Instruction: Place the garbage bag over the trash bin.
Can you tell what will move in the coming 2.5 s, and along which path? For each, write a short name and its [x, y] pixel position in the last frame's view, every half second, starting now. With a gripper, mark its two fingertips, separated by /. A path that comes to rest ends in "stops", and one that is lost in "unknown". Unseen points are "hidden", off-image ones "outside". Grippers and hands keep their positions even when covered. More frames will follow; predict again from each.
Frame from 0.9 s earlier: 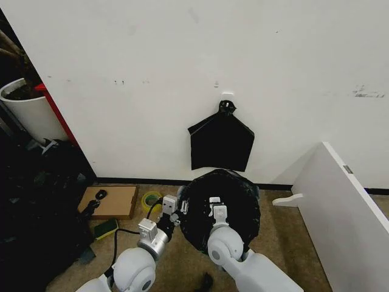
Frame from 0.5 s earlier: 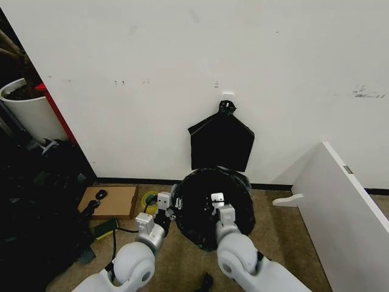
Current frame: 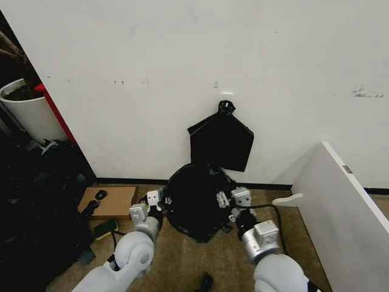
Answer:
black garbage bag liner: [200, 203] [202, 212] [201, 217] [199, 221] stops
round trash bin: [199, 204] [202, 214] [200, 220] [198, 224] stops
robot's left gripper: [169, 192]/[170, 192] [176, 206]/[176, 206] [171, 213]/[177, 211] [164, 213]/[181, 208] [154, 196]/[178, 197] [132, 205]/[161, 207]
robot's right gripper: [228, 177]/[218, 180] [269, 181]/[242, 183] [271, 184]/[242, 185] [270, 185]/[241, 186] [282, 186]/[254, 182] [302, 204]/[272, 202]

